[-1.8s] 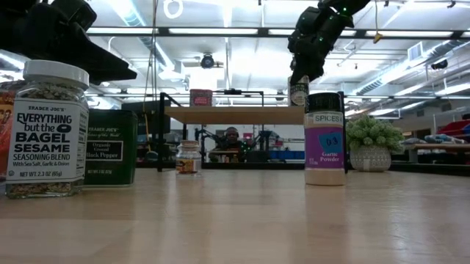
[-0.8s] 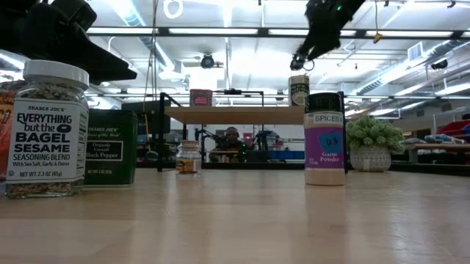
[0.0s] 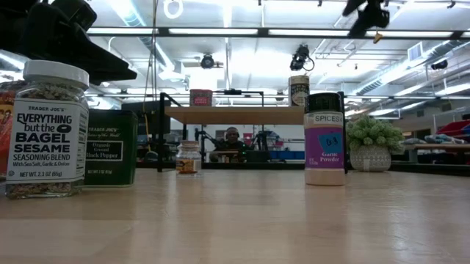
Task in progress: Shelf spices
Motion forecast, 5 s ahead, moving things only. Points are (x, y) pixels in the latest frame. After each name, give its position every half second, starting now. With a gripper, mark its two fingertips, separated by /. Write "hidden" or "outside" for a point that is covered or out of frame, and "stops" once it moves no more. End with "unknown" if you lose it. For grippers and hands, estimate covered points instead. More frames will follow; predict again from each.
garlic powder bottle with purple label: (325, 139) (325, 139) (325, 139) (325, 139) (325, 139) (325, 139) (318, 139) (311, 139) (305, 139) (301, 139) (300, 139)
robot's right gripper: (343, 17)/(348, 38) (357, 75)/(362, 96) (370, 115)/(374, 132) (366, 118)/(366, 135) (364, 108)/(365, 128) (363, 105)/(357, 117) (338, 118)/(333, 129) (323, 111)/(317, 128) (309, 116)/(301, 133) (286, 123)/(284, 138) (285, 126)/(284, 136)

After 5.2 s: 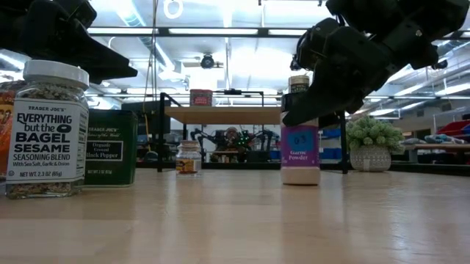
garlic powder bottle with purple label: (300, 139) (301, 84) (315, 59) (307, 67) (306, 80) (305, 87) stops
robot's right gripper: (285, 124)/(284, 135) (287, 62)/(286, 79) (301, 37)/(302, 45) (294, 62)/(295, 68) (298, 75)/(299, 81) (296, 84)/(296, 92) (298, 82)/(299, 91) (300, 74)/(301, 84) (330, 58)/(333, 71) (370, 52)/(373, 61) (377, 64)/(377, 65)

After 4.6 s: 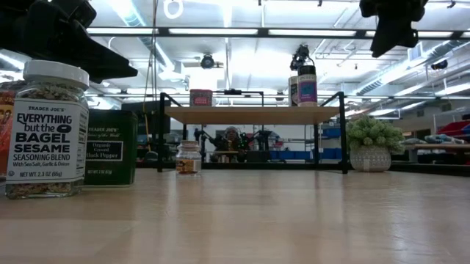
robot's left gripper: (137, 71)/(129, 63) (137, 71)/(129, 63) (137, 72)/(129, 62) (137, 72)/(129, 62) (137, 72)/(129, 62) (137, 71)/(129, 61) (138, 68)/(131, 58) (138, 68)/(131, 58) (137, 71)/(130, 60) (137, 72)/(130, 60) (141, 52)/(135, 35)
robot's right gripper: (372, 52)/(374, 57) (379, 69)/(379, 69) (365, 92)/(365, 94) (365, 89)/(366, 100) (349, 82)/(354, 98) (259, 43)/(268, 66) (188, 50)/(199, 72) (169, 37)/(182, 64) (167, 39)/(184, 60) (218, 122)/(235, 127) (224, 127)/(241, 131)

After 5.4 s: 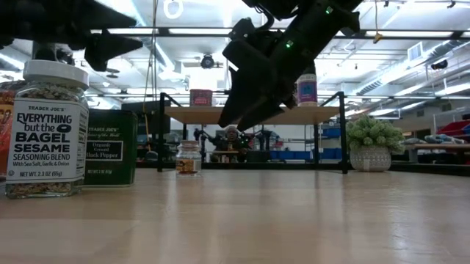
orange taco seasoning pouch: (16, 132) (16, 132) (16, 132) (16, 132) hidden hidden (112, 68) (174, 52) (218, 65) (221, 87) (223, 87)
robot's left gripper: (142, 42)/(136, 22) (125, 46)/(119, 31) (60, 82)/(48, 63) (21, 89)/(0, 73) (20, 108)/(3, 103) (38, 94)/(37, 94) (104, 42)/(103, 42) (166, 42)/(166, 42) (206, 58)/(206, 58) (212, 81)/(212, 81) (216, 75)/(216, 75)
robot's right gripper: (222, 125)/(239, 130) (222, 124)/(239, 129) (222, 124)/(239, 129) (222, 124)/(239, 129) (222, 122)/(240, 129) (251, 134)/(267, 131) (264, 146)/(283, 142) (285, 94)/(292, 115) (297, 75)/(300, 98) (298, 80)/(301, 102) (298, 81)/(301, 102)

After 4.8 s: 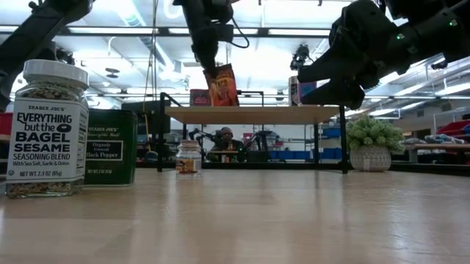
robot's left gripper: (214, 79)/(214, 79) (218, 71)/(218, 70) (214, 71)/(214, 70) (206, 21)/(206, 19) (189, 17)/(189, 14) (149, 46)/(148, 44) (146, 76)/(145, 73) (148, 68)/(147, 65) (142, 67)/(140, 64) (145, 67)/(144, 64) (144, 75)/(143, 72)
robot's right gripper: (298, 81)/(301, 102) (298, 81)/(301, 102) (298, 81)/(301, 102) (298, 81)/(301, 102) (297, 80)/(300, 100) (288, 77)/(295, 95) (276, 63)/(285, 77) (278, 64)/(288, 79) (319, 55)/(325, 73) (394, 57)/(398, 76) outside

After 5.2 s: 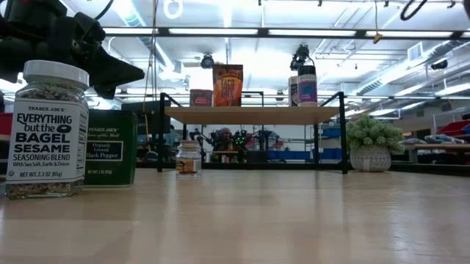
glass spice jar with green lid: hidden hidden (466, 128) (360, 132) (339, 133) stops
robot's right gripper: outside outside outside (323, 147)/(335, 149) (308, 128)/(320, 133) (292, 97)/(305, 108) (360, 89)/(371, 100) (368, 150)/(384, 159) (321, 145)/(332, 158) (310, 138)/(319, 149) (332, 99)/(334, 114)

